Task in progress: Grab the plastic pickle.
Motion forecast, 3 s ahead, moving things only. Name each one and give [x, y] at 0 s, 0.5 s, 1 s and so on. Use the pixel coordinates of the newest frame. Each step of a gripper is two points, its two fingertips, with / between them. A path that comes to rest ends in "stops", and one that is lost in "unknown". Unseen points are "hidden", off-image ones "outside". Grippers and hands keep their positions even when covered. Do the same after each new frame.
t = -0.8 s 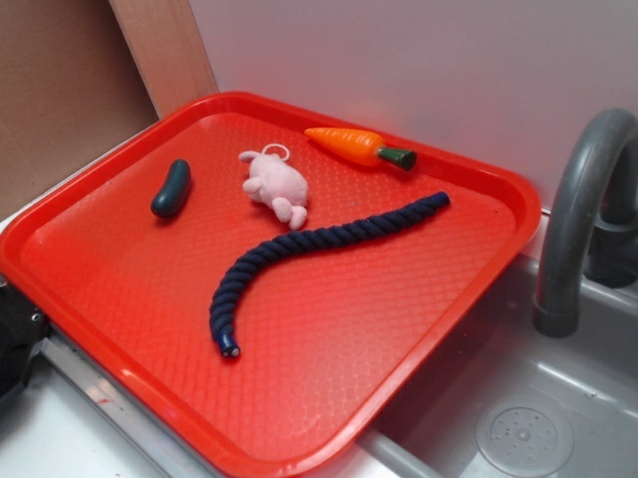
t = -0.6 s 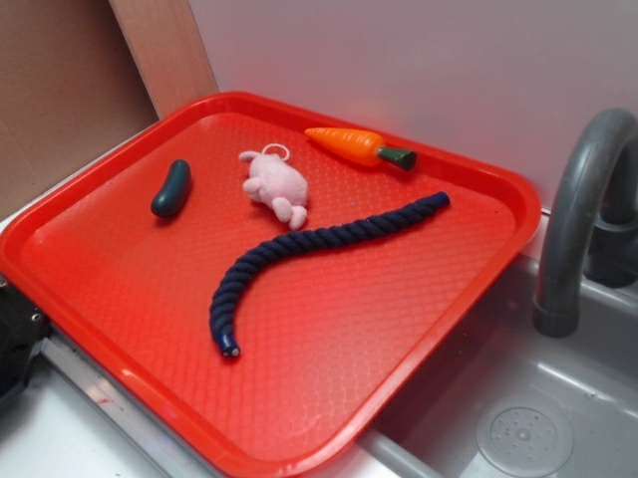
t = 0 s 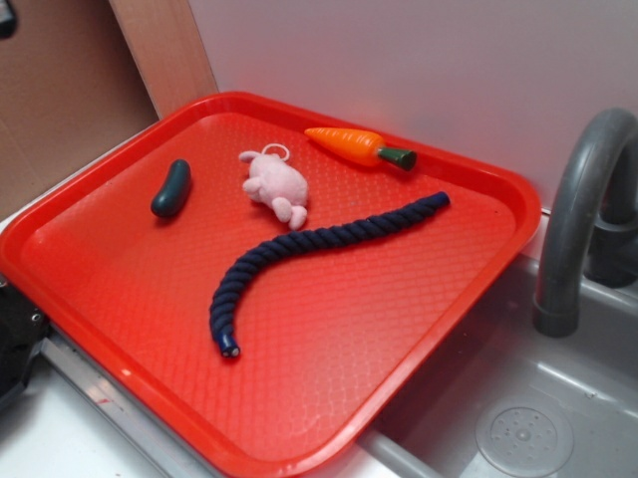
dark green plastic pickle: [172, 189] [172, 189] [172, 189] [172, 189] [172, 189] [174, 189] [149, 164]
robot's right gripper: outside outside/[24, 58] [5, 158]/[77, 129] [79, 172]/[145, 149] [134, 193]/[196, 177] [164, 189]/[207, 180] [151, 164]/[187, 158]

